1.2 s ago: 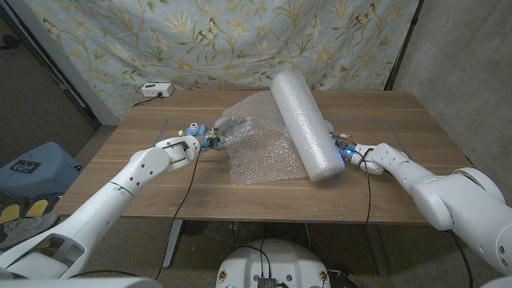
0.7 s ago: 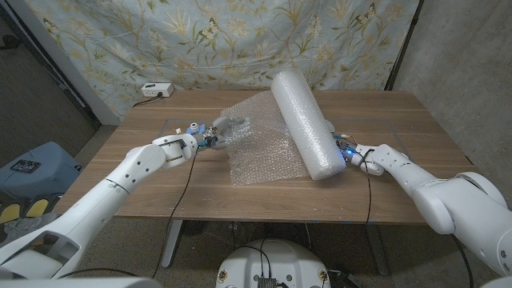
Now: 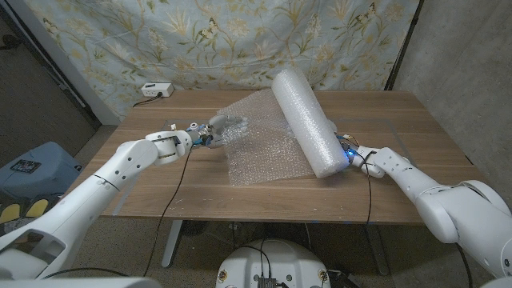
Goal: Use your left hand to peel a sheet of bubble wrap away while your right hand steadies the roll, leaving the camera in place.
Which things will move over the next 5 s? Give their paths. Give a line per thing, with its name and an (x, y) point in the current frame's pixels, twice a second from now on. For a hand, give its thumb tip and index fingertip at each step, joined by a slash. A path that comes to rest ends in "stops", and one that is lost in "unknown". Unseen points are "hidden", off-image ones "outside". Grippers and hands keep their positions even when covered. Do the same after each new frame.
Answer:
left hand: (241, 119)/(247, 121) (238, 118)/(244, 120) (235, 118)/(242, 120) (234, 118)/(240, 120) (233, 118)/(239, 120) (232, 119)/(239, 121) (232, 120)/(238, 122) (231, 120)/(238, 122) stops
right hand: (318, 110)/(302, 122) (319, 107)/(304, 121) (320, 105)/(304, 119) (321, 103)/(305, 118) (323, 103)/(306, 118) (325, 102)/(308, 117) (327, 102)/(310, 117) (329, 102)/(312, 117) stops

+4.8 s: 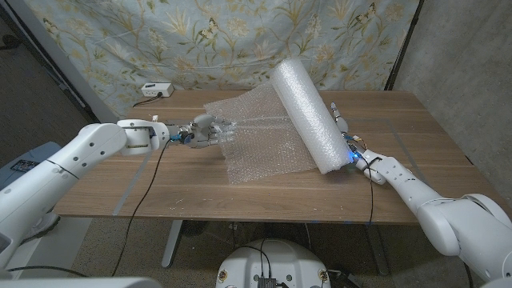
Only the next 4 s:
left hand: (230, 123)/(236, 124) (229, 123)/(235, 124) (228, 123)/(235, 125) (226, 124)/(232, 126) (222, 123)/(229, 125) (217, 119)/(224, 121) (212, 117)/(218, 118) (208, 116)/(214, 118) (206, 116)/(213, 118)
right hand: (333, 103)/(314, 117) (333, 103)/(314, 117) (332, 103)/(314, 117) (329, 103)/(311, 118) (325, 102)/(308, 118) stops

